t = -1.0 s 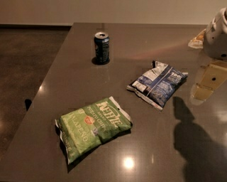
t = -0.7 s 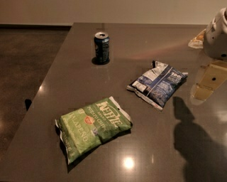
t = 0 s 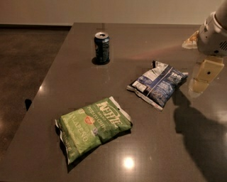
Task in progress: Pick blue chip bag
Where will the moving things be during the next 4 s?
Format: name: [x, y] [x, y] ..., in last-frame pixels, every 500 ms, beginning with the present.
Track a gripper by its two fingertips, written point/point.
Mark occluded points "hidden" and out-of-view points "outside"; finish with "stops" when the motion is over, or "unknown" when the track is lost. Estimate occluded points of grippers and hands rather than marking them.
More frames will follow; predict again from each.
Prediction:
blue chip bag: [158, 85] [158, 85] [158, 85] [158, 86] [158, 86] [159, 87] [160, 81] [161, 72] [166, 61]
robot gripper: [183, 46]/[193, 95] [173, 53]/[190, 100] [161, 59]/[185, 101] [153, 65]/[179, 100] [150, 69]/[171, 97] [148, 74]/[163, 95] [150, 71]/[160, 86] [153, 64]/[159, 73] [160, 55]/[164, 63]

